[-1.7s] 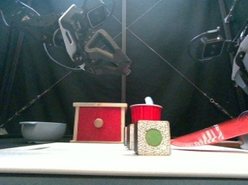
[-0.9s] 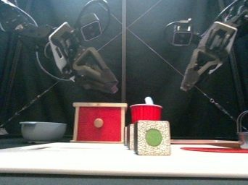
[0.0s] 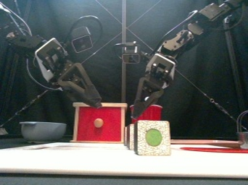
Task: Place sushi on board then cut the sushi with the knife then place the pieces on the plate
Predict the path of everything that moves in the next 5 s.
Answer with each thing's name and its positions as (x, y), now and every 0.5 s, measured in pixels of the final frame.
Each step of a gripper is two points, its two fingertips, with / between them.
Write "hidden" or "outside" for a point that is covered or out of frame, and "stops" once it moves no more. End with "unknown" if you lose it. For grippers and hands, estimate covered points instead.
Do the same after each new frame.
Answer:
sushi piece with red centre: (134, 136) (134, 136) (134, 136) (145, 125) (167, 112) (176, 123) (179, 136) stops
sushi piece with green centre: (138, 136) (138, 136) (138, 136) (138, 136) (138, 136) (138, 136) (138, 136) (138, 136) (138, 136) (138, 136) (147, 132)
robot's left gripper: (103, 104)/(101, 95) (98, 106)/(96, 98) (98, 106)/(96, 98) (98, 106)/(96, 98) (98, 106)/(96, 98) (98, 107)/(96, 99) stops
robot's right gripper: (132, 109)/(132, 114) (130, 120)/(130, 124) (132, 130)/(131, 133) (138, 116)/(138, 119) (168, 105)/(168, 109) (173, 119)/(175, 122) (174, 127)/(177, 130) (168, 96)/(166, 103) (148, 102)/(145, 109) (136, 112)/(134, 119) (137, 124)/(134, 129)

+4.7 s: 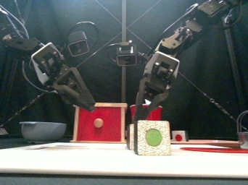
sushi piece with green centre: (138, 136) (155, 128) (171, 120) (186, 120) (196, 131) (199, 135) stops
sushi piece with red centre: (141, 137) (141, 137) (141, 137) (141, 137) (141, 137) (141, 137) (141, 137) (141, 137) (142, 136) (154, 123) (193, 111)
robot's right gripper: (135, 115)/(133, 121) (137, 128)/(135, 132) (155, 112)/(154, 116) (189, 117)/(190, 120) (193, 126)/(195, 128) (187, 118)/(190, 123) (166, 94)/(162, 105) (147, 101)/(142, 113) (136, 121)/(133, 129) (147, 112)/(144, 119) (186, 100)/(186, 106)

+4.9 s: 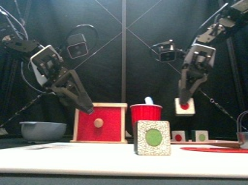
sushi piece with red centre: (185, 107) (217, 122) (221, 139) stops
sushi piece with green centre: (153, 138) (153, 138) (153, 138) (153, 138) (153, 138) (153, 138) (153, 138) (165, 115) hidden hidden hidden
robot's right gripper: (177, 98)/(176, 104) (210, 116)/(211, 119) (212, 120)/(216, 124) (189, 84)/(187, 97) (171, 70)/(165, 91) (152, 95)/(145, 113) (144, 121)/(138, 133) (157, 109)/(153, 118) (176, 108)/(178, 113) (184, 120)/(188, 123) (191, 129)/(197, 131)

